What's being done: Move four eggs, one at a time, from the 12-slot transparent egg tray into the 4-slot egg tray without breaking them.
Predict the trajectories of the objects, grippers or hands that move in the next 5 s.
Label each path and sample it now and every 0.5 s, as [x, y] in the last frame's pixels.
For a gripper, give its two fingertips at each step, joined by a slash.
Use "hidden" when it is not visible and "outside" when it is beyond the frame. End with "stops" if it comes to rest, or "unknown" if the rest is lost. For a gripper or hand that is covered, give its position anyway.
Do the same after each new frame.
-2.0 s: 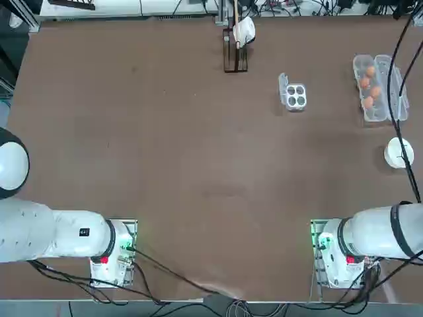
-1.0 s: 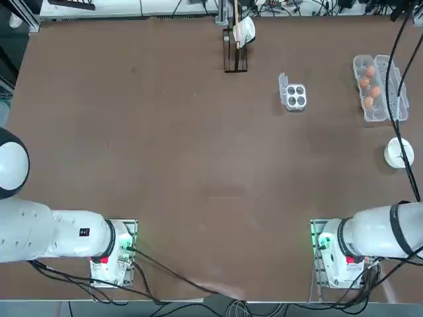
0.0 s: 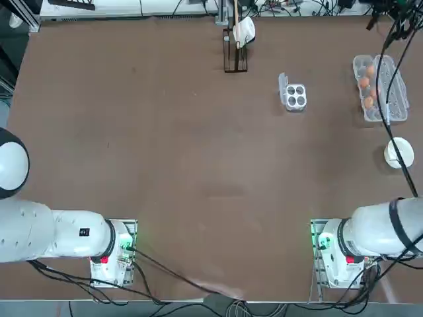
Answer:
right gripper: [368, 29]/[385, 48] [371, 47]/[383, 67] [371, 59]/[379, 78] [369, 69]/[375, 88] [367, 79]/[372, 97] [367, 85]/[371, 103] [369, 90]/[372, 108] [368, 92]/[371, 109] [367, 94]/[370, 111] stops

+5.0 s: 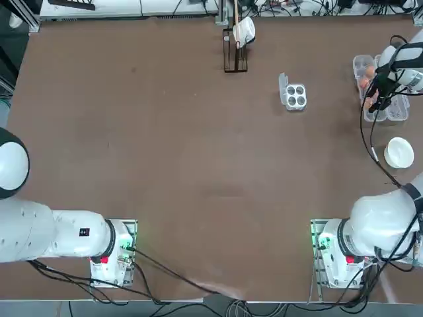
brown egg: [369, 102] [369, 102] [369, 102] [369, 102] [372, 97] [366, 88] [347, 78] [329, 67] [307, 76] [295, 83] [295, 89]
right gripper: [367, 96]/[370, 112] [367, 96]/[370, 112] [366, 96]/[369, 112] [366, 96]/[369, 111] [370, 91]/[372, 105] [364, 81]/[367, 95] [346, 70]/[350, 84] [328, 59]/[332, 73] [306, 69]/[310, 83] [295, 77]/[298, 91] [294, 83]/[297, 97]

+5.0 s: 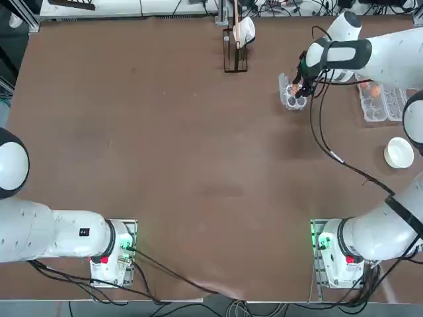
brown egg: [295, 89] [294, 93] [293, 97] stops
right gripper: [294, 83]/[297, 97] [293, 86]/[295, 100] [291, 90]/[294, 104] [293, 86]/[296, 102] [300, 73]/[305, 92] [323, 65]/[329, 84] [347, 70]/[356, 88] [366, 69]/[375, 87] [367, 69]/[375, 86] [366, 69]/[373, 86] [363, 72]/[369, 89]

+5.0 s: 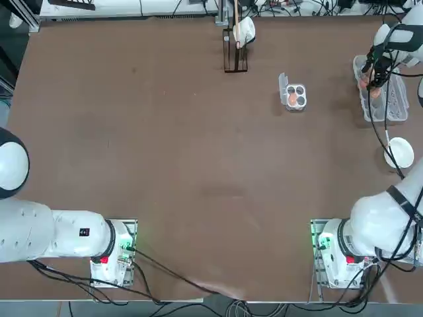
brown egg: [365, 83] [365, 83] [365, 83] [367, 77] [371, 69] [359, 65] [331, 64] [308, 65] [299, 74] [292, 83] [291, 88]
right gripper: [363, 72]/[369, 89] [362, 74]/[367, 90] [362, 77]/[366, 90] [365, 71]/[370, 84] [369, 63]/[374, 76] [358, 58]/[363, 71] [331, 57]/[334, 70] [308, 58]/[311, 72] [299, 67]/[302, 81] [293, 76]/[295, 89] [293, 80]/[296, 91]

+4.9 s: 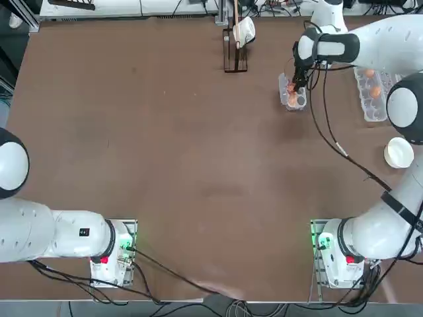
right gripper: [293, 81]/[295, 91] [293, 80]/[296, 90] [313, 61]/[318, 78] [342, 57]/[350, 75] [366, 59]/[375, 77] [370, 59]/[379, 77] [369, 59]/[377, 77] [368, 59]/[375, 77] [366, 61]/[371, 79] stops

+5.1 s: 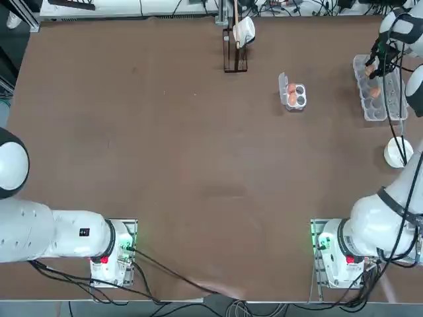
brown egg: [369, 70] [373, 59] [366, 55] [330, 72] [313, 83] [307, 86] [303, 95] [302, 98] stops
right gripper: [366, 65]/[371, 78] [370, 52]/[375, 66] [364, 48]/[368, 62] [329, 65]/[331, 79] [311, 76]/[313, 90] [306, 79]/[308, 93] [303, 87]/[305, 101] [302, 90]/[304, 104] [307, 84]/[310, 99] [314, 76]/[318, 94] [319, 71]/[324, 89]

